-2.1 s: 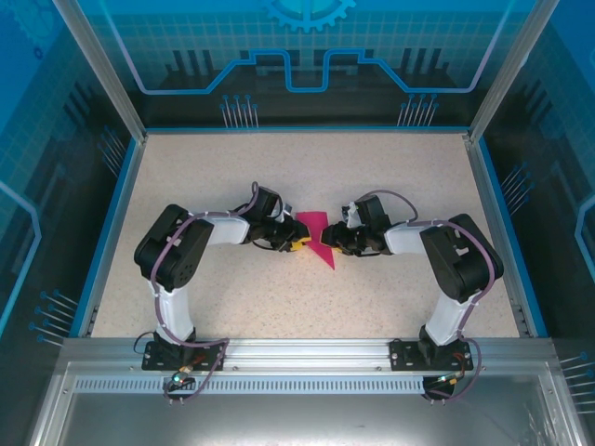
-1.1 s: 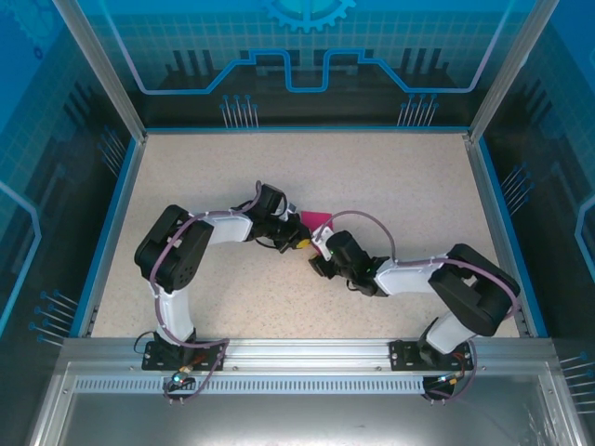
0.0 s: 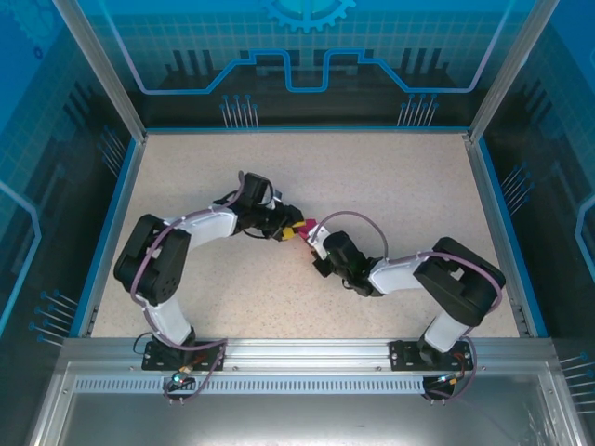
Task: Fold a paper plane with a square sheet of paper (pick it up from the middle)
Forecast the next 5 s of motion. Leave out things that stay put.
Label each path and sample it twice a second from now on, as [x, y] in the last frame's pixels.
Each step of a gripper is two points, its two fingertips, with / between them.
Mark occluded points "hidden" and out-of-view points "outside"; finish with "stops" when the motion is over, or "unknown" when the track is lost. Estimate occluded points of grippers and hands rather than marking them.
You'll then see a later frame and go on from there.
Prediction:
pink folded paper: [310, 237] [306, 244] [302, 247] [298, 250] stops
robot's left gripper: [297, 232]/[304, 224] [287, 242]/[294, 234] [290, 252]/[294, 246] [293, 252]/[296, 248] [296, 253]/[299, 249] [298, 252]/[301, 249] [301, 250]/[303, 247] [301, 250]/[303, 247] [300, 253]/[303, 251] stops
robot's right gripper: [316, 247]/[317, 247] [312, 249]/[313, 249] [305, 257]/[306, 257] [303, 259]/[305, 259] [303, 261]/[306, 259] [303, 260]/[307, 259] [306, 259]/[307, 259] [305, 259]/[305, 259] [303, 260]/[305, 259] [304, 262]/[308, 262] [309, 266]/[312, 266]

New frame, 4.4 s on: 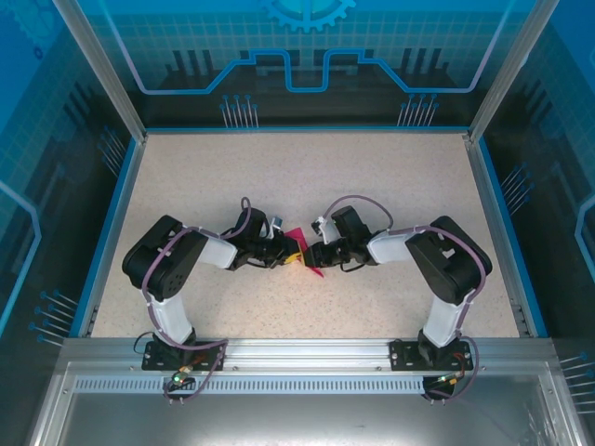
robot's right gripper: [303, 261]/[307, 261] [308, 265]/[312, 265] [310, 270]/[312, 270] [309, 270]/[312, 270] [308, 269]/[312, 268] [309, 268]/[313, 268] [311, 272]/[312, 272] [309, 273]/[310, 273] [315, 268]/[315, 268] [311, 264]/[316, 262] [314, 271]/[319, 267]

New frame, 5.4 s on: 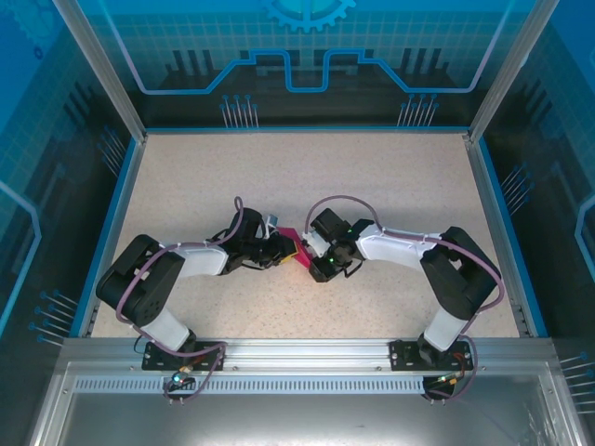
robot's right gripper: [316, 276]/[320, 274] [316, 277]/[321, 274] [303, 265]/[313, 255] [302, 264]/[305, 260] [294, 265]/[295, 265] [292, 267]/[292, 267] [293, 265]/[293, 265] [292, 266]/[293, 266] [292, 266]/[294, 266] [299, 271]/[301, 271] [301, 273]/[303, 273]

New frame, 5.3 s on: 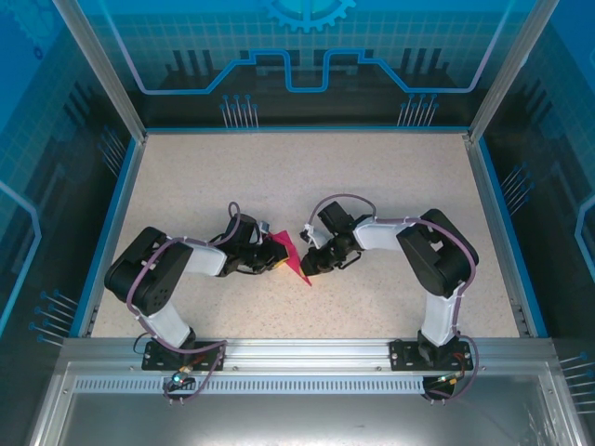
robot's left gripper: [286, 258]/[289, 256] [286, 259]/[288, 257] [286, 259]/[288, 257] [286, 259]/[288, 257] [286, 259]/[288, 257] [286, 259]/[287, 257] [286, 258]/[287, 257] [286, 259]/[287, 257] [286, 258]/[287, 257] [290, 249]/[294, 248] [299, 261]/[300, 261]
robot's right gripper: [302, 274]/[305, 274] [304, 276]/[307, 275] [293, 266]/[293, 266] [298, 272]/[298, 272] [301, 275]/[301, 275] [309, 280]/[309, 280] [317, 282]/[317, 282] [298, 267]/[298, 267] [306, 278]/[306, 278] stops

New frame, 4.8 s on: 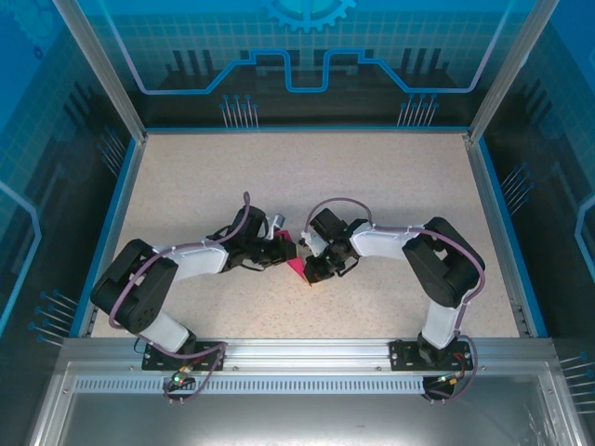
robot's left gripper: [297, 255]/[299, 255] [300, 266]/[301, 265] [299, 266]/[300, 266] [291, 256]/[293, 256] [280, 245]/[282, 244] [268, 233]/[270, 232] [256, 221]/[259, 220] [292, 251]/[292, 251] [301, 263]/[301, 262] [287, 251]/[287, 251] [262, 228]/[263, 228]

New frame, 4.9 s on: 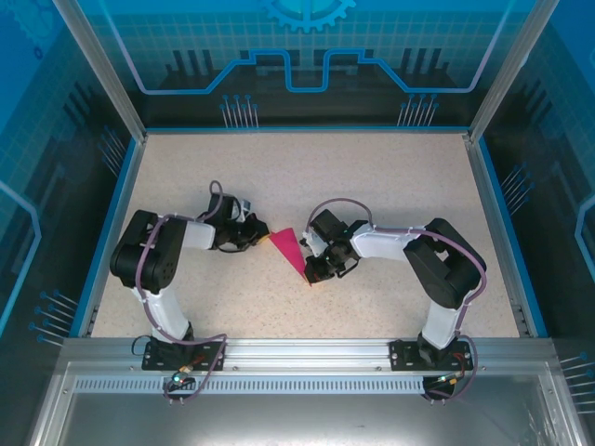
pink folded paper: [290, 250] [291, 251] [292, 251] [292, 251] [292, 251] [292, 251] [291, 251] [289, 254] [288, 256] [287, 256] [304, 228]
robot's left gripper: [269, 234]/[269, 233] [250, 224]/[259, 217] [255, 241]/[282, 231] [279, 249]/[308, 244] [276, 254]/[303, 250] [277, 256]/[302, 252] [282, 254]/[306, 251] [275, 258]/[296, 255] [275, 256]/[295, 252] [277, 253]/[284, 252] [288, 226]/[289, 226]
robot's right gripper: [311, 281]/[311, 281] [312, 274]/[319, 272] [328, 239]/[357, 240] [357, 243]/[387, 251] [362, 244]/[390, 254] [361, 245]/[389, 255] [360, 247]/[388, 257] [359, 249]/[387, 258] [358, 250]/[386, 260] [358, 249]/[385, 259] [356, 242]/[383, 252]

